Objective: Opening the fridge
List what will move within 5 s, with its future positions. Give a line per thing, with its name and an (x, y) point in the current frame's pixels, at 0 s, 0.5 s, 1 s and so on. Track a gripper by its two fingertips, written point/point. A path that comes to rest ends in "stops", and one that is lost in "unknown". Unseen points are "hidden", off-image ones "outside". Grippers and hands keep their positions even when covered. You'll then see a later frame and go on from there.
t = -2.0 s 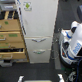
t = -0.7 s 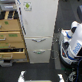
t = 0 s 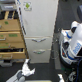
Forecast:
robot's right gripper: (30, 60)/(34, 67) (32, 53)/(36, 58) (33, 48)/(38, 53) (32, 41)/(37, 44) (29, 35)/(35, 38) (27, 33)/(33, 35) (21, 32)/(27, 34) (19, 29)/(25, 30) (19, 25)/(25, 25) (19, 24)/(25, 24) (19, 24)/(25, 24)

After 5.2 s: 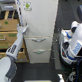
white fridge door: (38, 17) (38, 17) (38, 17) (38, 17) (38, 18) (37, 19) (37, 21) (37, 22) (38, 23) (42, 27) (52, 31)
robot's right gripper: (20, 24)/(25, 24) (21, 24)/(26, 24) (21, 24)/(24, 24) (21, 25)/(23, 25) (22, 25)/(23, 25) (22, 30)/(23, 30) (26, 37)/(28, 37) (28, 39)/(29, 39) (27, 39)/(28, 39) (17, 40)/(17, 40) (6, 47)/(7, 47)

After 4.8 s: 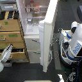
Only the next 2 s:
white fridge door: (48, 31) (59, 31) (64, 30) (66, 30) (67, 30)
robot's right gripper: (9, 45)/(9, 45) (5, 50)/(5, 52) outside/(2, 57) (12, 46)/(19, 49) (33, 40)/(39, 43)

